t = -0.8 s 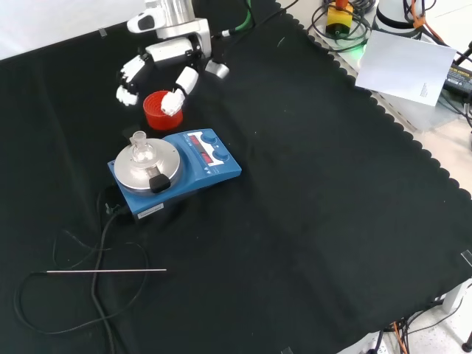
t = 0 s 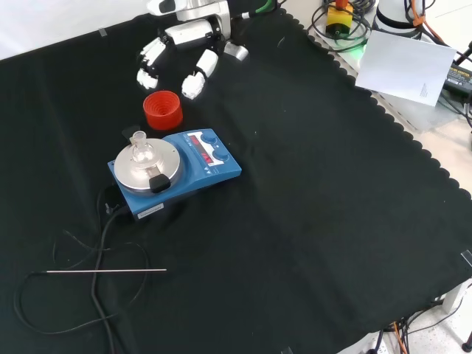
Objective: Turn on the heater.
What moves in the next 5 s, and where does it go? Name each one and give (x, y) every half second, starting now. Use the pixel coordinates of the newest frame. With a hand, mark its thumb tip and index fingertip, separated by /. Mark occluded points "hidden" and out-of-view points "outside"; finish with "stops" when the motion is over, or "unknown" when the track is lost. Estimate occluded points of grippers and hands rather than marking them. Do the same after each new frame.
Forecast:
white robot hand: (190, 94)/(151, 86) (211, 94)/(167, 90) (229, 92)/(183, 92) (233, 90)/(193, 95) (239, 96)/(206, 107) (242, 100)/(211, 114) (246, 105)/(215, 120) (251, 111)/(220, 129) (256, 117)/(224, 138) (256, 120)/(225, 142) (255, 122)/(223, 144)

